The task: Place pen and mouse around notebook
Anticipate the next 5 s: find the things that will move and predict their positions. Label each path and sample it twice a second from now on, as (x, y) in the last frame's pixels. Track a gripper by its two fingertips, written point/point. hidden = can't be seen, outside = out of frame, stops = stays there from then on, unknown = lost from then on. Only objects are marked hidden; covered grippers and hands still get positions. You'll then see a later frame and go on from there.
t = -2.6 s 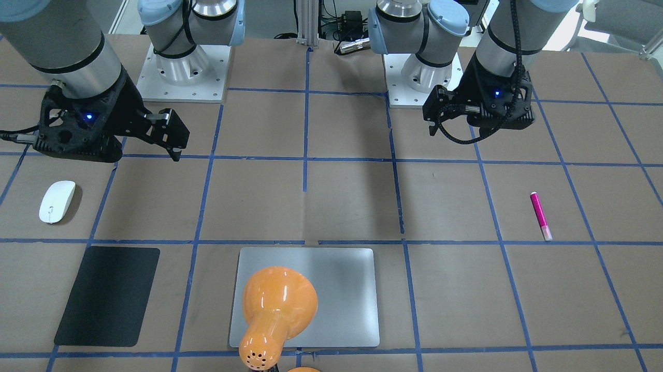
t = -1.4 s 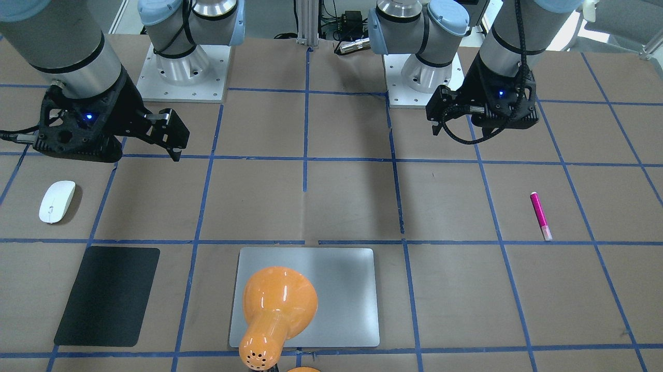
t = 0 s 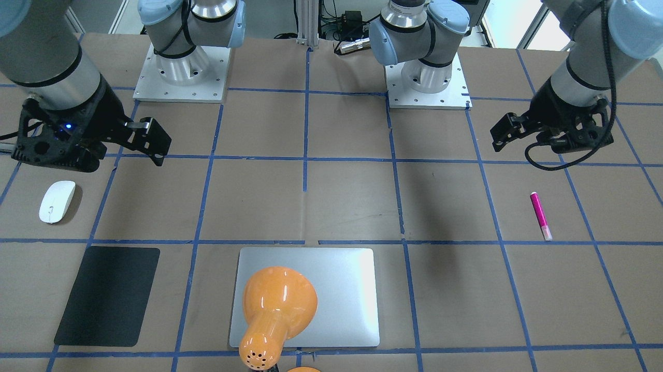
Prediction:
white computer mouse: (57, 202) (57, 202) (57, 202) (57, 202) (57, 202) (56, 218) (55, 242) (54, 267) (81, 279) (110, 291) (116, 293)
pink pen: (541, 216) (541, 216) (541, 216) (541, 216) (541, 216) (549, 217) (561, 219) (573, 221) (521, 233) (466, 244) (419, 238)
robot's left gripper: (537, 143)/(497, 148) (574, 165)/(534, 167) (582, 194)/(545, 192) (568, 208)/(535, 205) (558, 216)/(529, 215) (547, 219)/(533, 218) (548, 216)/(543, 216) (575, 223)/(568, 223) (542, 240)/(536, 243) (472, 247)/(468, 251) (404, 238)/(400, 243)
robot's right gripper: (159, 161)/(106, 154) (77, 190)/(31, 186) (63, 189)/(23, 186) (73, 198)/(35, 196) (72, 203)/(35, 201) (71, 205)/(42, 203) (48, 213)/(22, 212) (65, 264)/(35, 264) (124, 294)/(97, 293) (128, 295)/(98, 294) (119, 289)/(73, 288)

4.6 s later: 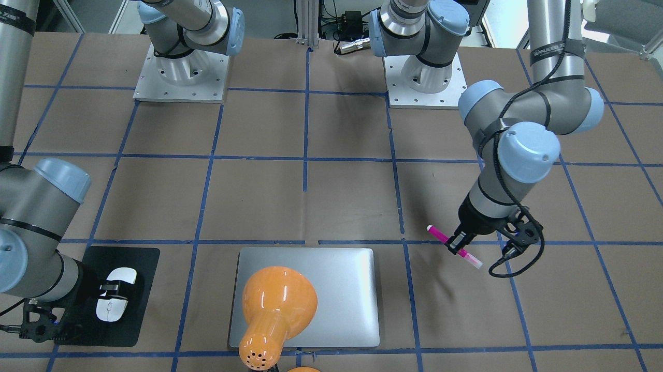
pink pen: (455, 247) (410, 235) (364, 223) (320, 212) (312, 209) (306, 208) stops
robot's left gripper: (457, 246)/(453, 251) (394, 235)/(391, 241) (352, 222)/(350, 227) (324, 211)/(323, 217) (315, 208)/(313, 214) (309, 206)/(308, 212) (309, 203)/(306, 214) (318, 196)/(305, 225) (360, 205)/(335, 233) (410, 202)/(377, 226) (464, 189)/(423, 201)
robot's right gripper: (129, 295)/(93, 294) (118, 285)/(70, 284) (140, 232)/(87, 234) (177, 153)/(121, 153) (180, 142)/(125, 141) (168, 156)/(113, 154) (169, 157)/(114, 155) (171, 158)/(116, 155) stops

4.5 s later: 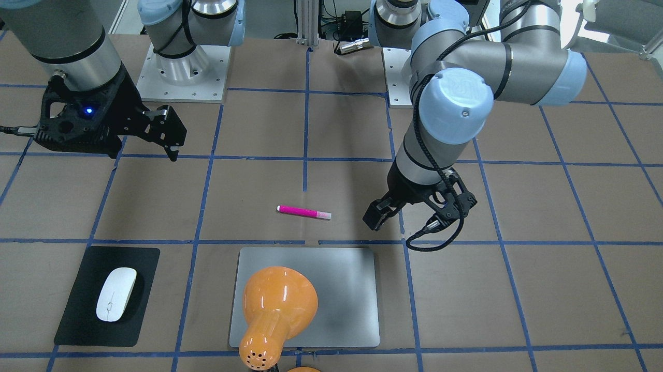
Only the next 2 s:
robot's left gripper: (407, 202)/(375, 226) (461, 191)/(421, 204) (490, 160)/(446, 167) (490, 142)/(444, 144) (488, 138)/(441, 139)

